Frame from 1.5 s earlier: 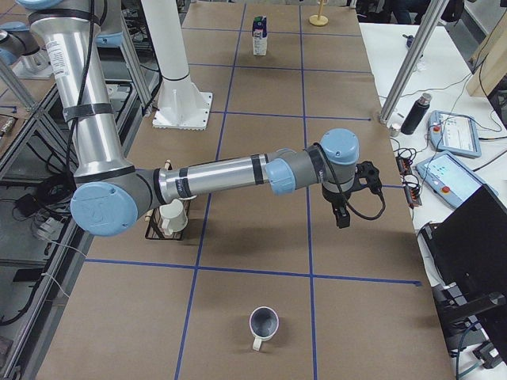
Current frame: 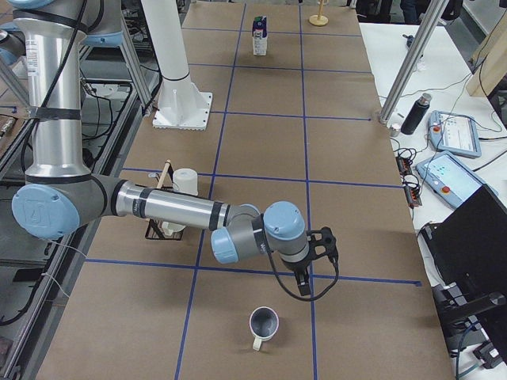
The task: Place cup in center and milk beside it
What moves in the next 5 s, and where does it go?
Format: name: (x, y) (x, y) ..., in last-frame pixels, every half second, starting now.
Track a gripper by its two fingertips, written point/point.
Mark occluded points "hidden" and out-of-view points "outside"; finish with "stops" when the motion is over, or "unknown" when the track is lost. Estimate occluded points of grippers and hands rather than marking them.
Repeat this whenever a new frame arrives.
white mug with dark interior: (264, 327) hidden hidden hidden hidden (332, 211) (326, 155) (314, 107) (304, 103) (299, 106) (299, 106)
robot's right gripper: (300, 261)/(306, 290) (275, 306)/(275, 339) (262, 318)/(259, 350) (259, 327)/(257, 345) (280, 311)/(279, 323) (325, 222)/(324, 231) (332, 141)/(331, 147) (312, 109)/(311, 113) (301, 102)/(300, 106) (298, 104)/(297, 108) (305, 94)/(301, 105)

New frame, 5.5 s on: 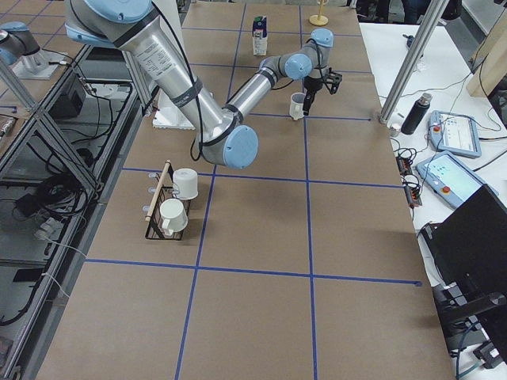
blue and white milk carton: (260, 36) (260, 36) (262, 37) (264, 37) (269, 39) (308, 55) (314, 71) (314, 80) (314, 88) stops
robot's left gripper: outside (266, 11)/(267, 18) (262, 20)/(262, 27) (262, 24)/(261, 29) (271, 24)/(271, 28) (307, 36)/(308, 40) (319, 67)/(319, 72) (315, 74)/(315, 79) (312, 74)/(312, 82) (317, 52)/(316, 61) (316, 15)/(312, 23)
robot's right gripper: (311, 102)/(306, 116) (312, 114)/(308, 127) (312, 120)/(308, 133) (312, 123)/(307, 137) (319, 130)/(315, 144) (323, 140)/(320, 155) (318, 146)/(315, 162) (317, 147)/(314, 162) (317, 147)/(314, 163) (322, 146)/(319, 162) (326, 162)/(326, 181)

